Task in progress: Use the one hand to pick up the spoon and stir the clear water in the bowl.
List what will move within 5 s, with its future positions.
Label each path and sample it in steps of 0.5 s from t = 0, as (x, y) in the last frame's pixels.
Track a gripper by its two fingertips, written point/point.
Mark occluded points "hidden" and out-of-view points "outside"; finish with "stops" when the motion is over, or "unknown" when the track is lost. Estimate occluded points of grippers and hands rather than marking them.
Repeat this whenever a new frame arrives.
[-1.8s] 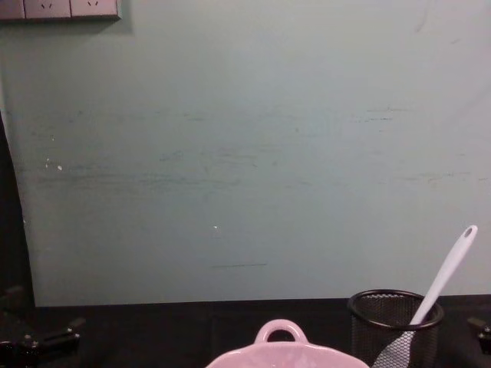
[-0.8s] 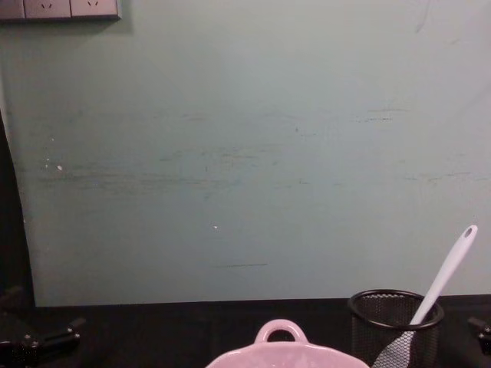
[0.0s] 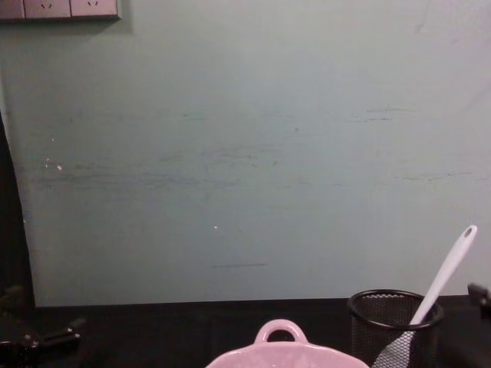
white silicone spoon: (422, 310) (422, 310) (422, 310) (422, 310) (422, 310) (422, 309) (423, 309) (428, 291) (416, 210) (371, 176) (293, 206)
robot's right gripper: (475, 291)/outside (468, 228)/outside (451, 219)/outside (428, 233)/(477, 259) (419, 234)/(468, 261) (426, 238)/(460, 256) (440, 245)/(451, 251) (441, 228)/(449, 231) (420, 141)/(427, 140) (372, 59)/(378, 57) (277, 105)/(284, 105)

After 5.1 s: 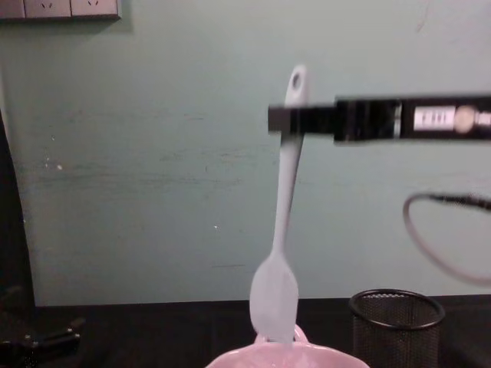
white silicone spoon: (282, 210) (276, 265) (270, 320) (242, 324) (236, 317) (267, 312) (292, 318) (305, 330) (290, 341) (291, 321) (289, 308)
robot's right gripper: (274, 118)/(281, 117) (290, 208)/(296, 205) (262, 244)/(268, 240) (223, 247)/(230, 243) (219, 245)/(226, 241) (255, 243)/(262, 239) (286, 253)/(292, 249) (305, 263)/(311, 257) (272, 274)/(278, 269) (245, 254)/(252, 249) (290, 243)/(297, 239)

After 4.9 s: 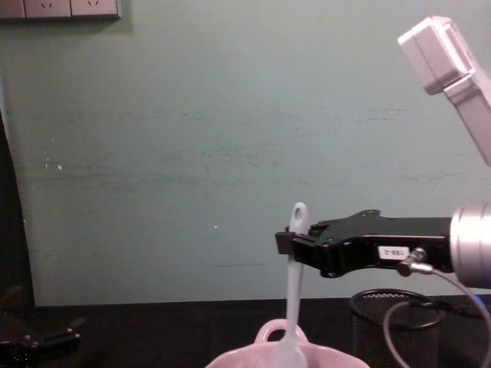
white silicone spoon: (292, 305) (277, 322) (262, 338) (257, 326) (293, 313) (304, 329) (284, 331) (259, 329) (281, 317) (308, 318) (292, 331)
robot's right gripper: (282, 240)/(289, 236) (304, 264)/(310, 258) (266, 269)/(273, 263) (242, 262)/(248, 256) (282, 247)/(288, 242) (296, 257)/(303, 251) (257, 277)/(264, 271) (233, 266)/(240, 260) (268, 251)/(275, 247) (301, 254)/(307, 249) (290, 263)/(297, 258)

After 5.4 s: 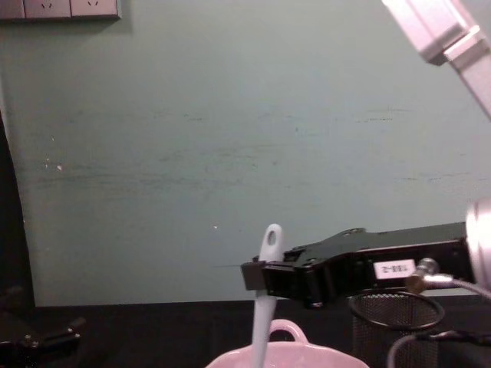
white silicone spoon: (260, 342) (242, 320) (291, 307) (302, 325) (279, 334) (251, 323) (270, 311) (294, 317) (307, 331) (279, 336) (252, 326)
robot's right gripper: (252, 273)/(259, 268) (233, 252)/(240, 248) (277, 241)/(284, 237) (298, 257)/(305, 252) (269, 266)/(276, 260) (233, 250)/(240, 245) (256, 246)/(263, 242) (297, 249)/(304, 244) (292, 259)/(299, 253) (267, 266)/(274, 261) (239, 259)/(247, 254)

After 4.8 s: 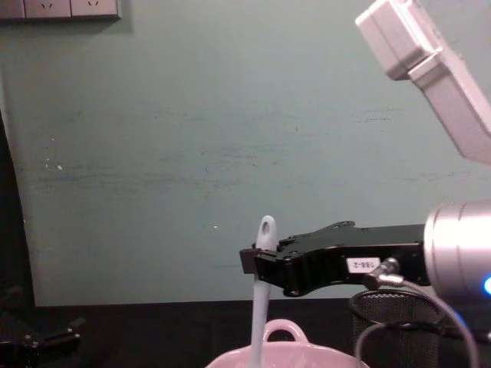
white silicone spoon: (259, 328) (242, 322) (250, 296) (321, 223) (392, 201) (440, 220) (418, 245) (420, 274) (419, 291) (420, 301) (420, 304)
robot's right gripper: (250, 258)/(258, 254) (227, 257)/(235, 253) (236, 231)/(244, 228) (323, 147)/(331, 147) (431, 111)/(440, 114) (469, 142)/(478, 146) (448, 172)/(456, 176) (450, 202)/(459, 206) (450, 220)/(458, 224) (450, 231)/(459, 236) (448, 242)/(457, 246)

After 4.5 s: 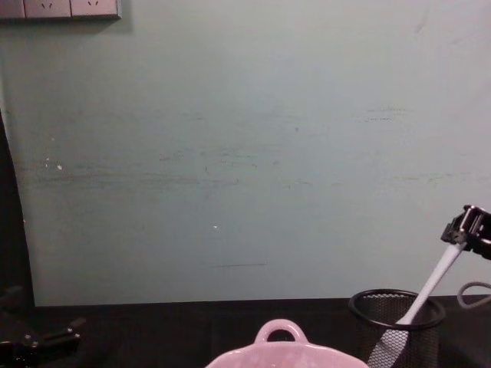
robot's right gripper: (450, 231)/(459, 236) (448, 242)/(457, 246) (447, 244)/(456, 248) (433, 236)/(467, 254) (422, 229)/(483, 254) (445, 225)/outside (479, 240)/outside outside outside outside outside

